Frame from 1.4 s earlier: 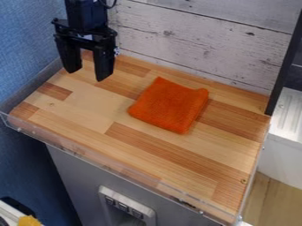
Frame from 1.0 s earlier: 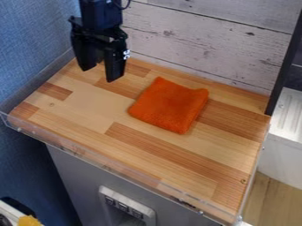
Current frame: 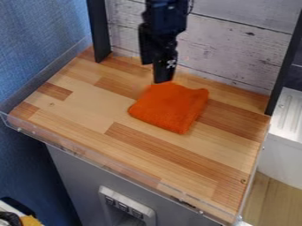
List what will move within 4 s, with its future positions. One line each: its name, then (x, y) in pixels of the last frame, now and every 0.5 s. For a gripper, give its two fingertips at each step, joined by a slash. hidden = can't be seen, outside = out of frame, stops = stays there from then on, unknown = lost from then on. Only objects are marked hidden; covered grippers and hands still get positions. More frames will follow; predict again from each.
folded orange cloth: (168, 105) (168, 105) (168, 105) (168, 105) (164, 104) (157, 104) (149, 102) (148, 99) (149, 99)
black robot gripper: (148, 63)/(163, 82) (166, 70)/(175, 83) (171, 84)/(174, 97) (175, 97)/(174, 112) (170, 103)/(170, 113) (163, 106)/(164, 111) (154, 107)/(157, 109) (154, 102)/(160, 103) (155, 97)/(166, 99)

